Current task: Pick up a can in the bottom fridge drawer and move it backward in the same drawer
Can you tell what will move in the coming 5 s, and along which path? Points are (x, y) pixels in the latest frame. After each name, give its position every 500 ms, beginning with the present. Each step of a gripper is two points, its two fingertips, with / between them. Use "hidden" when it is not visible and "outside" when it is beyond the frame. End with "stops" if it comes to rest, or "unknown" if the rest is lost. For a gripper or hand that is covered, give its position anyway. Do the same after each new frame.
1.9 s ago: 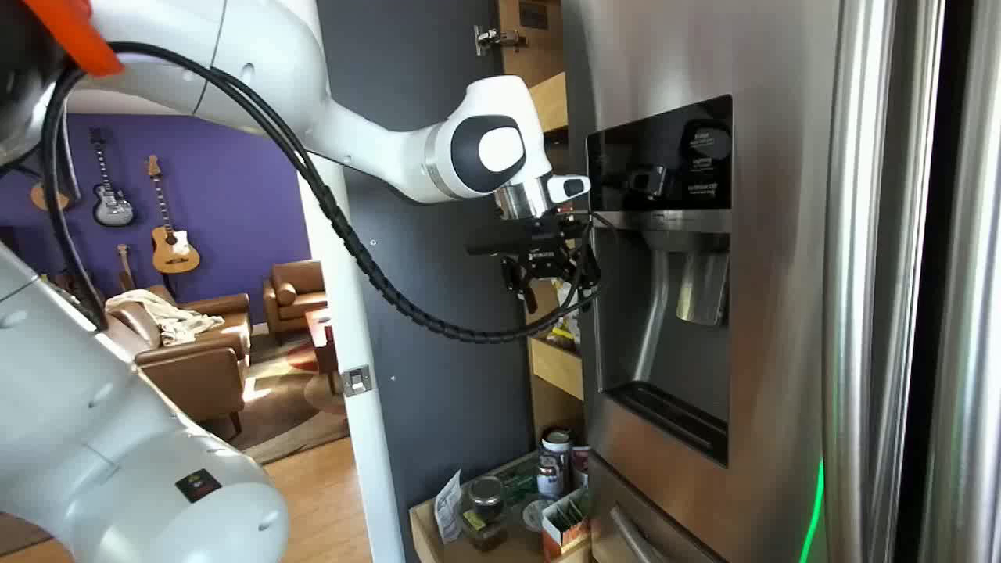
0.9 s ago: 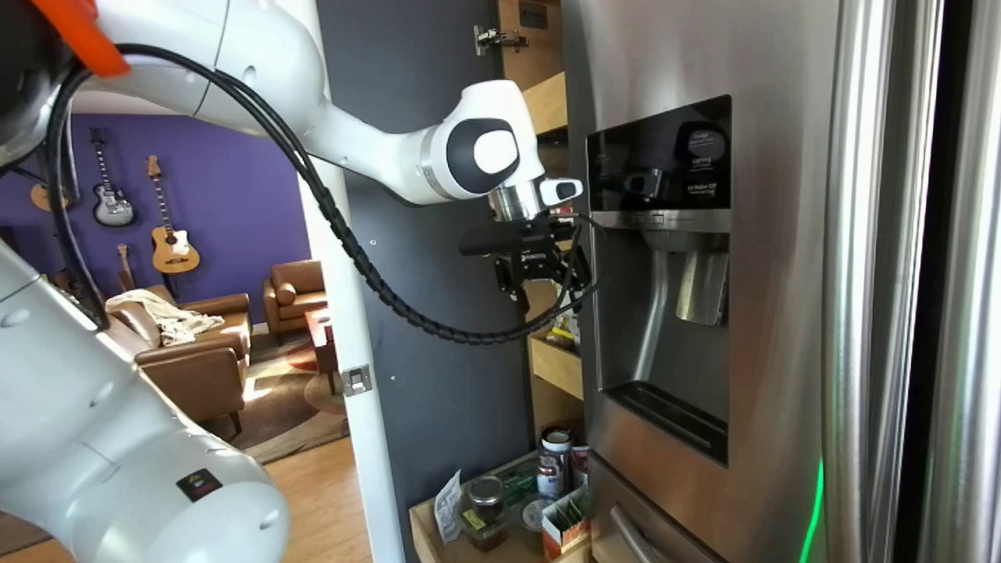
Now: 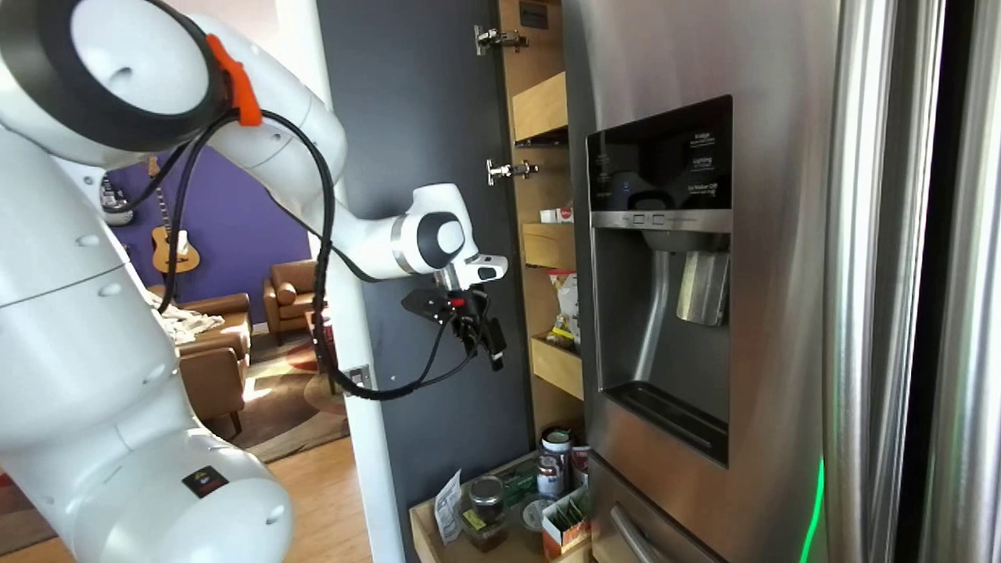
gripper: (499, 369)/(475, 358) (507, 398)/(481, 388) (508, 403)/(483, 392) (524, 448)/(500, 434) (539, 466)/(514, 452) (552, 473)/(526, 458) (558, 477)/(532, 463) (560, 476)/(533, 462) (562, 475)/(535, 461) (560, 478)/(540, 467) (560, 466)/(541, 455)

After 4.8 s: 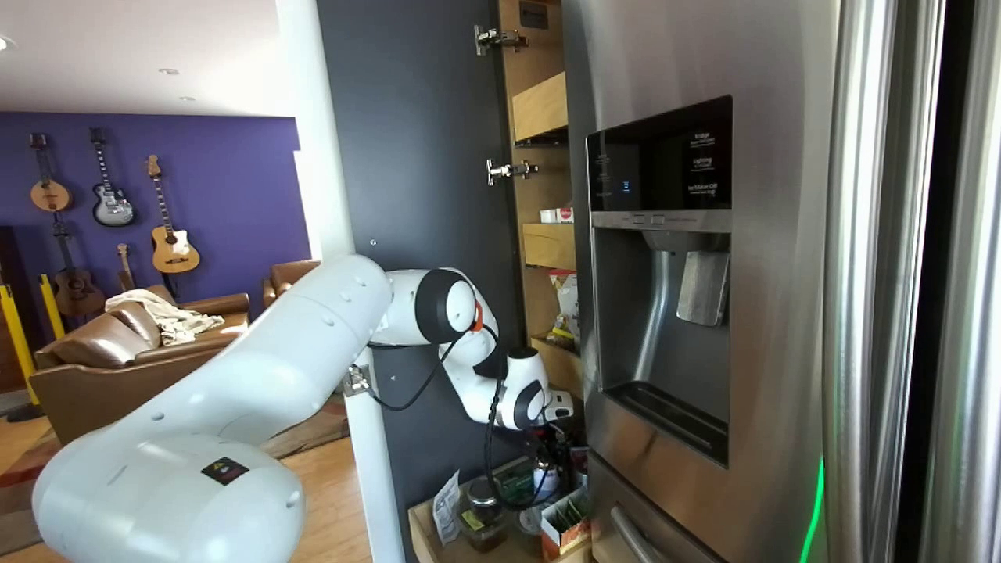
white and blue can: (547, 479) (543, 468) (531, 471) (517, 476) (490, 497) (481, 509) (477, 521) (480, 540) (487, 552) stops
gripper: (561, 474)/(541, 463) (557, 456)/(538, 445) (553, 452)/(532, 442) (540, 457)/(520, 445) (510, 482)/(490, 468) (502, 487)/(481, 472) (495, 506)/(474, 490) (498, 520)/(477, 503) (500, 532)/(480, 515) (507, 542)/(488, 523) (509, 546)/(489, 527)

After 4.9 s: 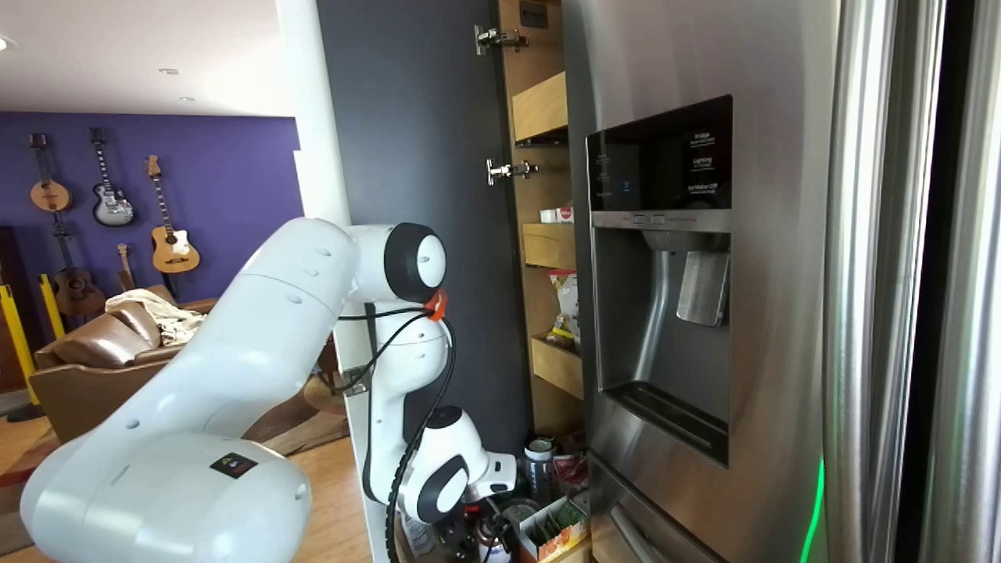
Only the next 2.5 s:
gripper: (508, 547)/(488, 528) (508, 548)/(483, 523) (507, 534)/(482, 510) (503, 520)/(476, 498) (490, 506)/(460, 488) (484, 450)/(453, 438)

